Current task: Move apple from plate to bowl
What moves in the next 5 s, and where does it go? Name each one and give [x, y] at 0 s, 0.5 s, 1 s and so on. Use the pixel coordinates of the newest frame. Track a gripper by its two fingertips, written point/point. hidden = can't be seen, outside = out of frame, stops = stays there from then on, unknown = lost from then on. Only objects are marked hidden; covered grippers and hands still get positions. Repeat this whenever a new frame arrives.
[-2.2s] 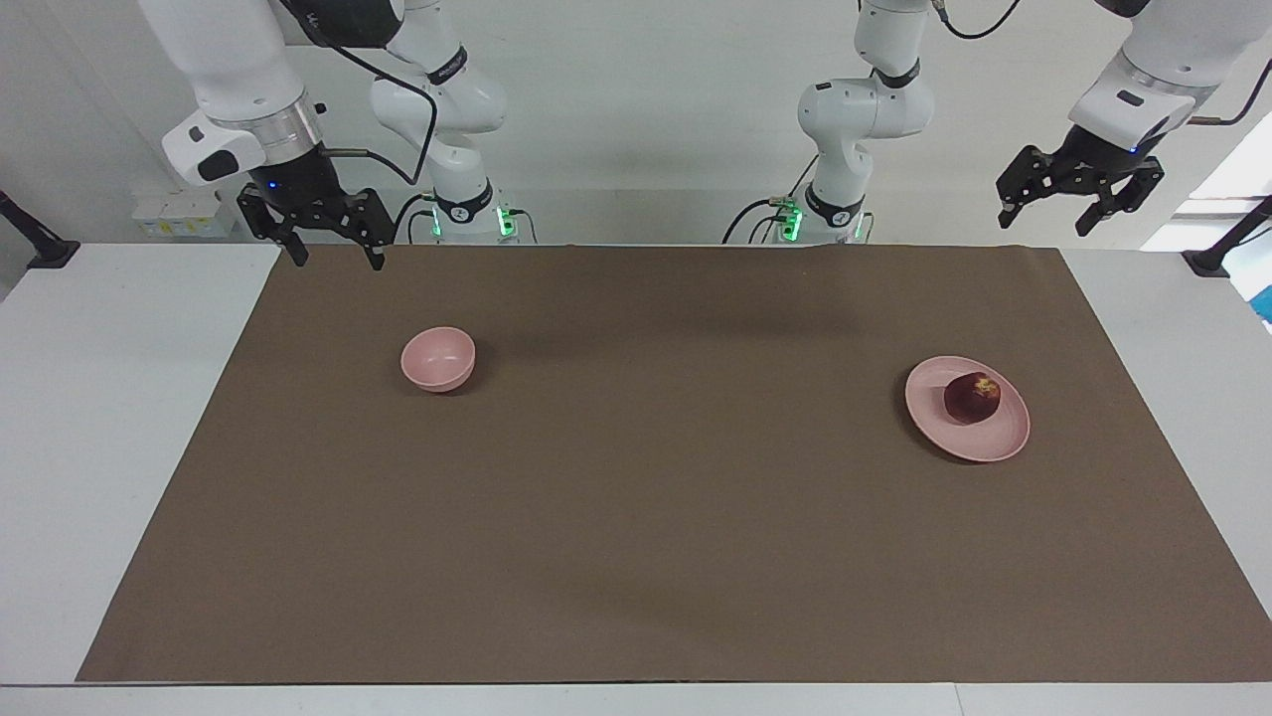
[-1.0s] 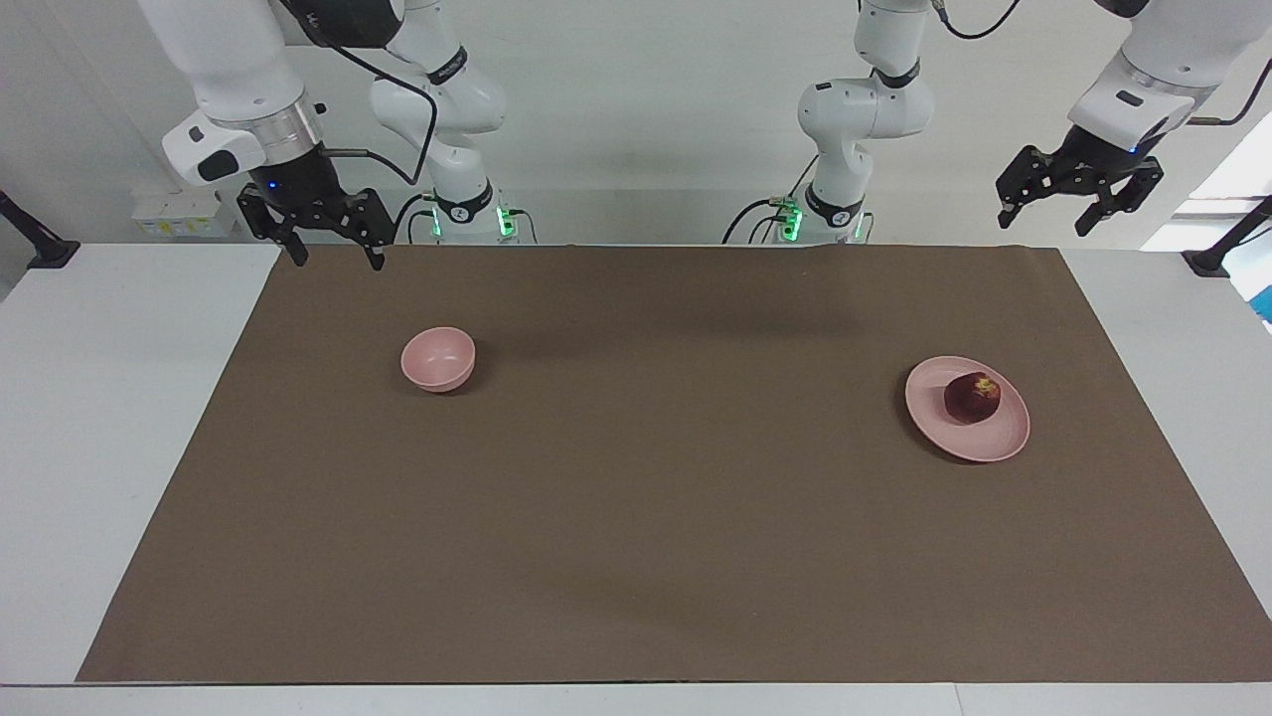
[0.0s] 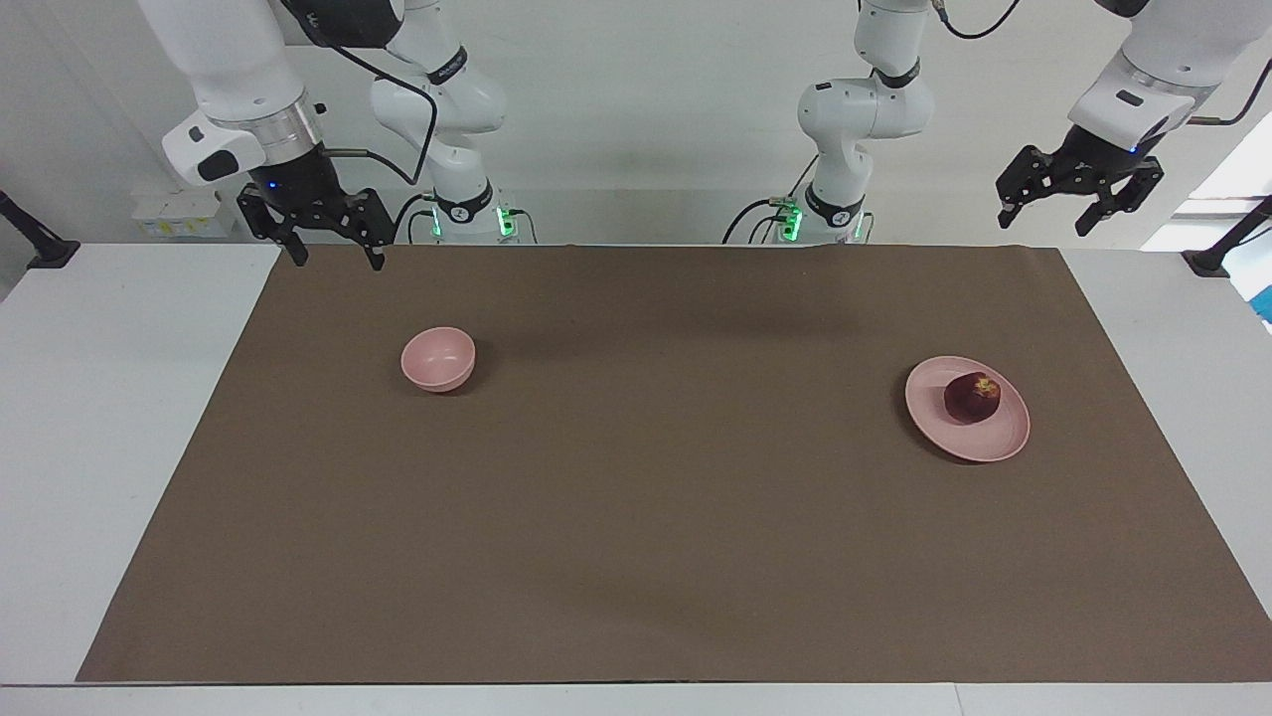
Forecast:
dark red apple: [972, 398] [972, 398] [972, 398] [972, 398] [972, 398] [972, 398] [972, 398] [973, 399] [974, 400] [932, 382] [868, 371]
robot's left gripper: [1008, 223]/[1080, 229] [1008, 223]/[1080, 229] [1007, 223]/[1079, 229] [1011, 235]/[1084, 241] [1015, 292]/[1085, 299] [983, 356]/[1044, 362] [959, 396]/[1014, 400] [960, 401]/[1000, 404] [963, 404]/[999, 406] [925, 374]/[961, 381] [835, 367]/[867, 374]
robot's right gripper: [305, 261]/[376, 265] [305, 261]/[376, 265] [305, 261]/[376, 265] [307, 256]/[377, 260] [337, 276]/[404, 278] [402, 328]/[463, 334] [476, 369]/[530, 381] [540, 359]/[588, 377] [596, 349]/[638, 371] [656, 333]/[689, 363] [715, 329]/[747, 357]

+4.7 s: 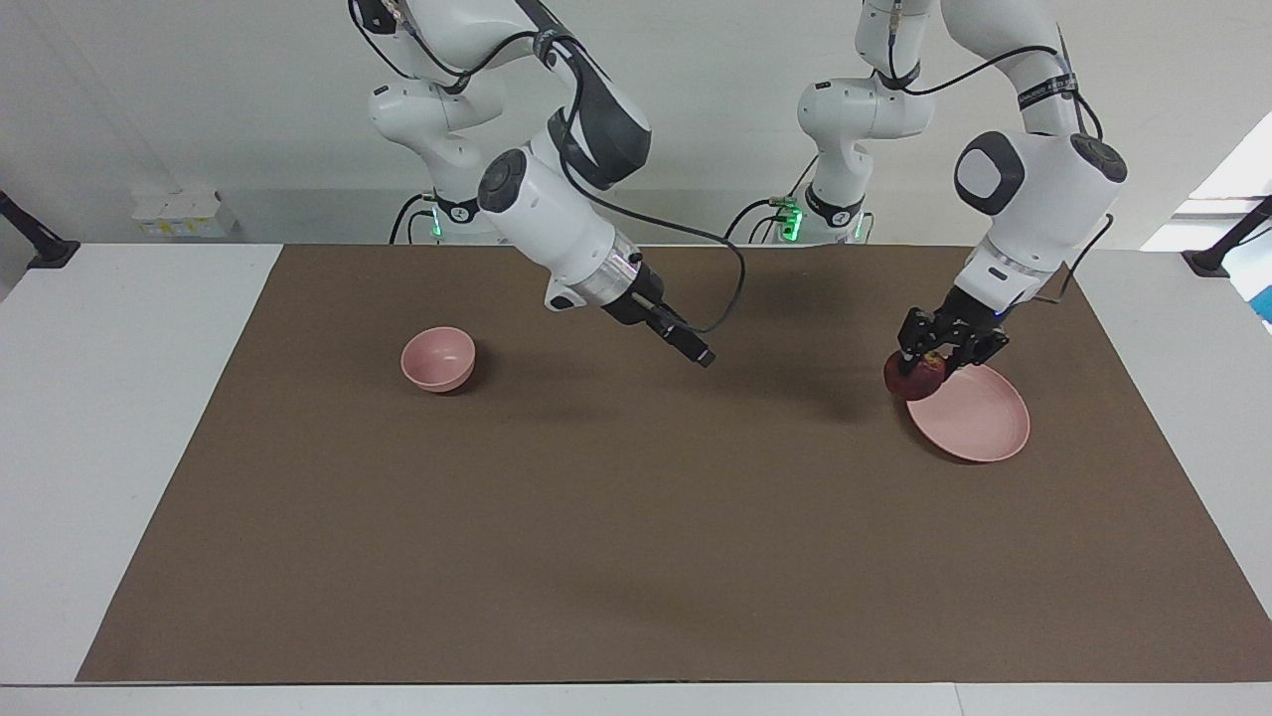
dark red apple: [914, 374] [847, 370] [776, 354] [770, 354] [767, 351] [757, 348] [730, 341] [661, 338] [532, 356] [468, 358] [438, 352]
robot's left gripper: [901, 372]/[935, 379] [806, 362]/[838, 369] [762, 354]/[794, 360] [754, 353]/[786, 359] [750, 354]/[787, 360] [748, 350]/[798, 359] [792, 344]/[846, 351] [887, 346]/[948, 354] [955, 319]/[1027, 325] [997, 264]/[1070, 268] [1004, 255]/[1077, 260]
robot's right gripper: [679, 330]/[711, 359] [726, 333]/[756, 365] [748, 342]/[772, 381] [745, 347]/[772, 384] [749, 353]/[770, 381] [747, 350]/[768, 378] [683, 343]/[708, 370] [596, 350]/[627, 371] [503, 366]/[545, 375] [439, 369]/[483, 369] [413, 361]/[454, 360]

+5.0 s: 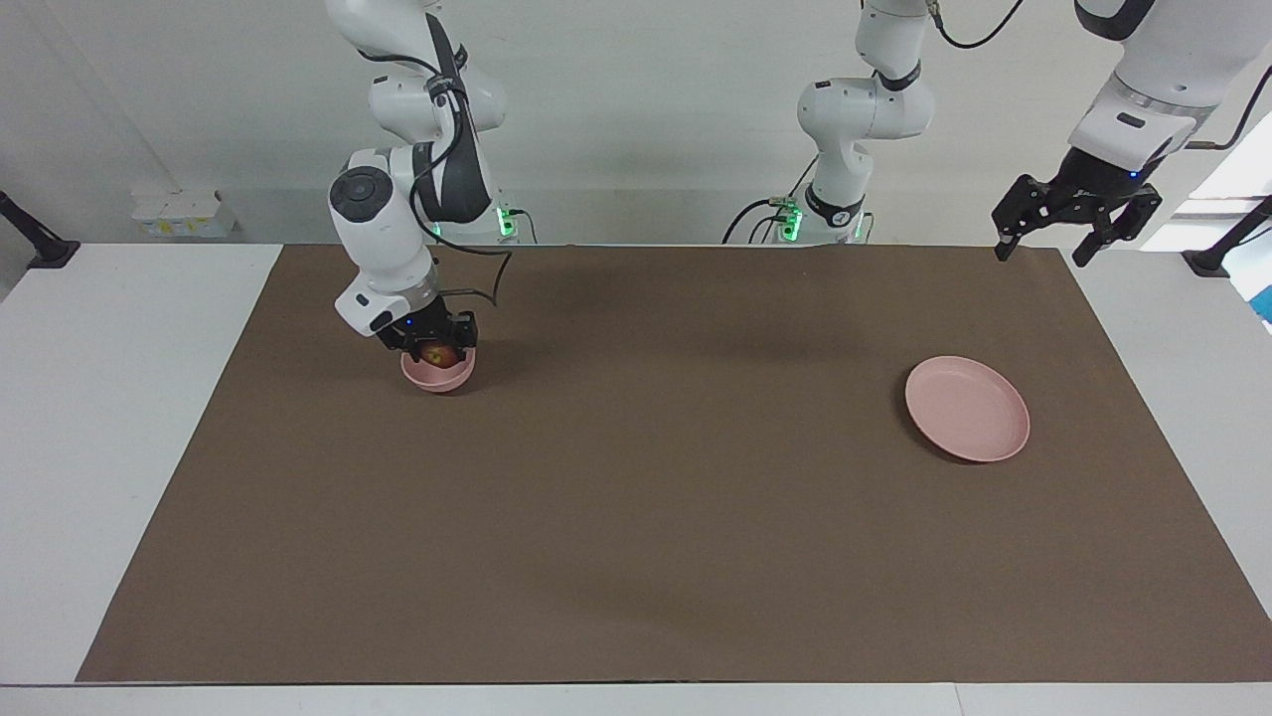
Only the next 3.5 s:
robot's right gripper: [417, 360]/[458, 358] [409, 365]/[455, 363] [363, 335]/[423, 335] [317, 275]/[383, 281] [304, 269]/[373, 275] [310, 274]/[381, 278] stops

